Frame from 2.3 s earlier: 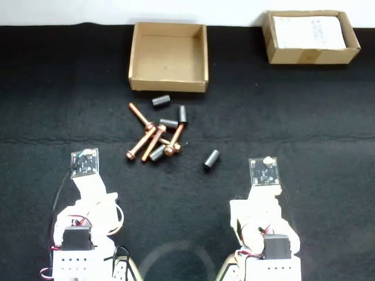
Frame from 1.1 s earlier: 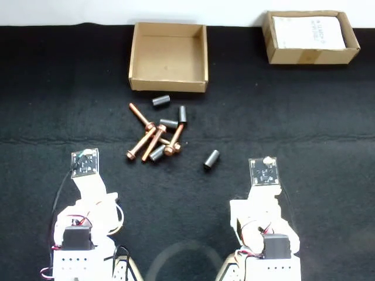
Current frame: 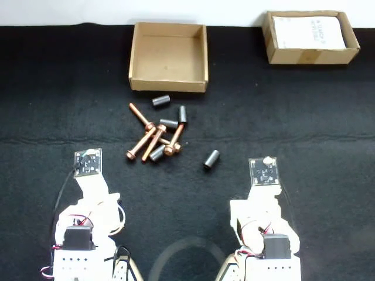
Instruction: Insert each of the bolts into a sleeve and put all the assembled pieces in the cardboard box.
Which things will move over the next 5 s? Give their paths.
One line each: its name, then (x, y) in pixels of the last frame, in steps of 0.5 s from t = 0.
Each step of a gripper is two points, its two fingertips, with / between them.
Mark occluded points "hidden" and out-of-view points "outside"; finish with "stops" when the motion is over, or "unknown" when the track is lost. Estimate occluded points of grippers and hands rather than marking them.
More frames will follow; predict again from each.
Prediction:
left gripper: (103, 199)/(108, 198) (99, 165)/(111, 165) (96, 130)/(115, 131) (77, 108)/(85, 108) (40, 109)/(44, 109) (37, 118)/(40, 118) (54, 126)/(58, 126) (88, 139)/(92, 140) (117, 166)/(121, 167) (118, 175)/(123, 176) (114, 173)/(118, 173)
right gripper: (244, 204)/(248, 204) (244, 204)/(248, 204) (244, 204)/(248, 204) (244, 204)/(248, 204) (244, 204)/(248, 204) (244, 204)/(248, 204) (244, 204)/(248, 204) (244, 204)/(248, 204) (244, 204)/(248, 204) (242, 203)/(246, 203) (231, 176)/(235, 176)

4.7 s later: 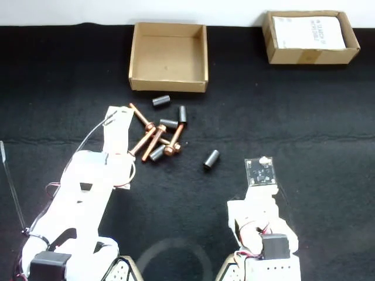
left gripper: (114, 173)/(118, 173) (114, 173)/(118, 173) (114, 173)/(118, 173) (114, 173)/(118, 173) (114, 162)/(119, 163) (121, 155)/(128, 156) (131, 150)/(140, 151) (129, 149)/(140, 150) (125, 150)/(138, 150) (128, 155)/(143, 156) (145, 169)/(159, 172)
right gripper: (240, 202)/(245, 202) (225, 159)/(228, 159) (229, 140)/(232, 139) (232, 140)/(236, 139) (227, 154)/(236, 152) (218, 157)/(230, 157) (208, 158)/(224, 158) (205, 158)/(222, 158) (205, 158)/(220, 158) (205, 158)/(219, 158) (206, 157)/(216, 158)

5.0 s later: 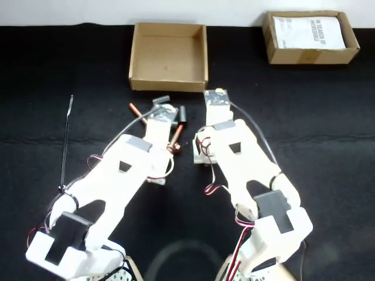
copper bolt: hidden hidden (140, 142) (135, 132) (135, 131) (135, 131) (135, 131) (135, 131) (130, 138) (130, 149) (131, 156)
left gripper: (145, 169)/(159, 172) (129, 154)/(143, 148) (125, 150)/(137, 143) (114, 136)/(123, 127) (109, 135)/(120, 123) (114, 139)/(127, 125) (114, 138)/(127, 124) (115, 135)/(125, 124) (119, 132)/(124, 127) (125, 138)/(131, 136) (127, 142)/(134, 141)
right gripper: (206, 157)/(216, 158) (206, 157)/(216, 158) (206, 157)/(216, 158) (206, 157)/(216, 158) (206, 157)/(216, 158) (206, 157)/(216, 158) (206, 157)/(216, 158) (206, 157)/(216, 158) (206, 157)/(216, 158) (204, 150)/(214, 150) (199, 138)/(209, 135)

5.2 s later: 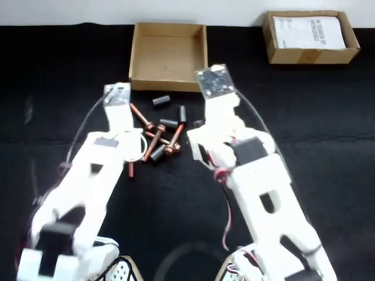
copper bolt: (131, 157) (122, 145) (114, 133) (138, 114) (172, 106) (191, 105) (189, 114) (186, 128) (187, 127) (193, 104) (200, 80)
dark metal sleeve: (200, 128) (196, 129) (192, 131) (190, 132) hidden hidden hidden hidden hidden hidden hidden
left gripper: (127, 142)/(134, 142) (115, 132)/(123, 131) (103, 122)/(113, 120) (127, 102)/(139, 101) (164, 90)/(177, 93) (187, 87)/(200, 93) (186, 98)/(198, 103) (181, 114)/(193, 120) (168, 126)/(179, 131) (144, 129)/(152, 132) (121, 132)/(126, 133)
right gripper: (196, 131)/(207, 128) (190, 132)/(203, 129) (184, 134)/(198, 130) (181, 134)/(196, 130) (179, 137)/(194, 133) (176, 143)/(190, 139) (177, 142)/(192, 138) (178, 141)/(192, 137) (179, 131)/(193, 127) (186, 104)/(201, 100) (193, 77)/(208, 73)

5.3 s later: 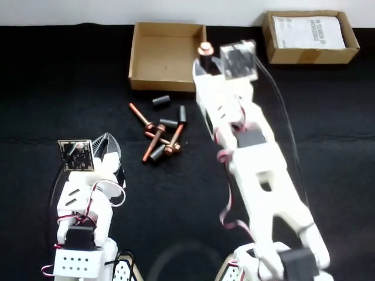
copper bolt: (204, 66) (190, 26) (175, 52) (170, 61) hidden (170, 62) stops
dark metal sleeve: (205, 62) (190, 25) (174, 48) hidden hidden hidden (175, 73) stops
dark metal sleeve: (182, 114) (182, 114) (182, 114) (182, 114) (182, 114) (182, 114) hidden hidden hidden hidden (250, 19)
left gripper: (107, 133)/(110, 134) (108, 140)/(111, 141) (108, 142)/(111, 142) (108, 143)/(111, 143) (108, 143)/(111, 143) (107, 143)/(110, 143) (102, 143)/(105, 143) (102, 143)/(105, 143) (102, 143)/(105, 143) (103, 145)/(106, 145) (93, 158)/(96, 158)
right gripper: (197, 60)/(213, 57) (183, 25)/(197, 21) (170, 47)/(182, 43) (166, 60)/(179, 56) (166, 70)/(186, 66) (170, 94)/(189, 93) (172, 114)/(189, 113) (176, 115)/(190, 114) (178, 112)/(188, 112) (186, 99)/(196, 99) (222, 45)/(239, 43)

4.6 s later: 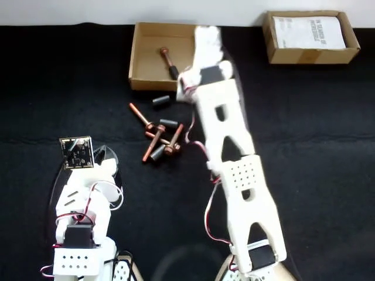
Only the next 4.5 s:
dark metal sleeve: hidden (250, 19) (272, 71) (299, 136) (327, 201) (338, 221) (337, 221) (338, 220) (341, 211) (342, 205)
left gripper: (103, 145)/(106, 146) (90, 162)/(94, 161) (91, 152)/(96, 152) (95, 136)/(101, 137) (99, 119)/(107, 122) (116, 109)/(126, 119) (134, 110)/(137, 125) (141, 112)/(140, 124) (138, 113)/(138, 120) (137, 113)/(137, 119)
right gripper: (187, 97)/(198, 97) (230, 33)/(250, 30) (262, 68)/(282, 70) (290, 129)/(310, 137) (318, 190)/(338, 204) (330, 208)/(352, 223) (330, 207)/(352, 222) (330, 206)/(353, 221) (335, 197)/(356, 211) (336, 192)/(356, 205)

